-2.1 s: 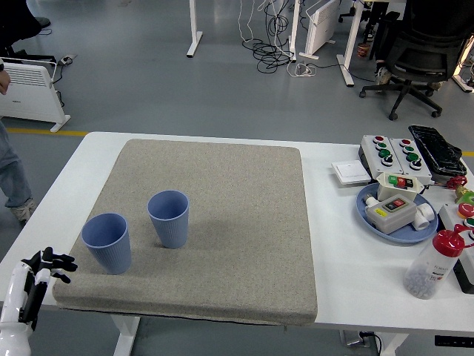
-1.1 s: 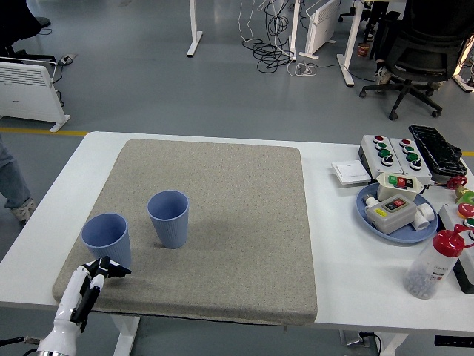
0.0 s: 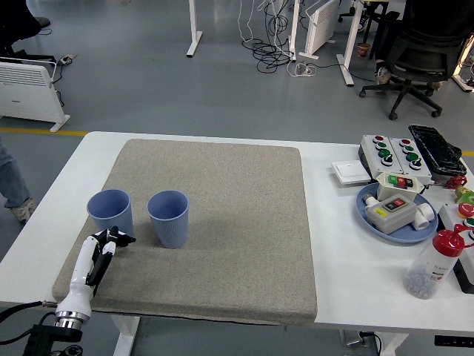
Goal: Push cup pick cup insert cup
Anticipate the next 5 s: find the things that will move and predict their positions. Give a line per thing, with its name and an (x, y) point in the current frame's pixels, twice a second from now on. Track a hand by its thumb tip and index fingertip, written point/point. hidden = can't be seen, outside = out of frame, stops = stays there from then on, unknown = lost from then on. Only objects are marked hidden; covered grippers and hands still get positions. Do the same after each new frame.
blue ribbed cup: (112, 218) (113, 205) (113, 201) stops
blue ribbed cup: (169, 218) (169, 218) (169, 218) (169, 218) (169, 218) (169, 218) (169, 218) (168, 211) (160, 174) (118, 139) (104, 153)
white and black robot hand: (115, 228)/(135, 240) (121, 208)/(139, 218) (117, 202)/(135, 213) (120, 180)/(137, 182) (193, 188)/(190, 157) (191, 233)/(197, 180) (176, 231)/(191, 188) (174, 224)/(186, 186) (167, 188)/(178, 147) (126, 149)/(133, 110) (113, 162)/(118, 125)

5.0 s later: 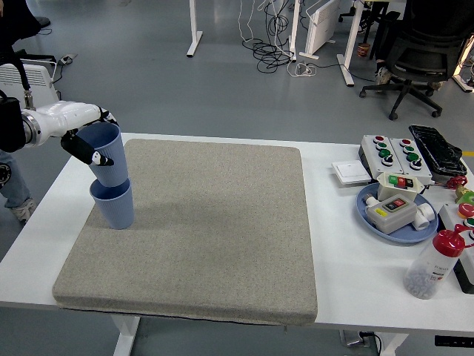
blue ribbed cup: (104, 153) (104, 164) (103, 169) (109, 178) (111, 194) stops
white and black robot hand: (113, 162)/(118, 125) (113, 173)/(117, 136) (112, 177)/(116, 139) (119, 178)/(122, 132) (125, 165)/(120, 115) (83, 111)/(86, 93) (21, 140)/(40, 134) (8, 188)/(28, 178) (15, 198)/(35, 189) stops

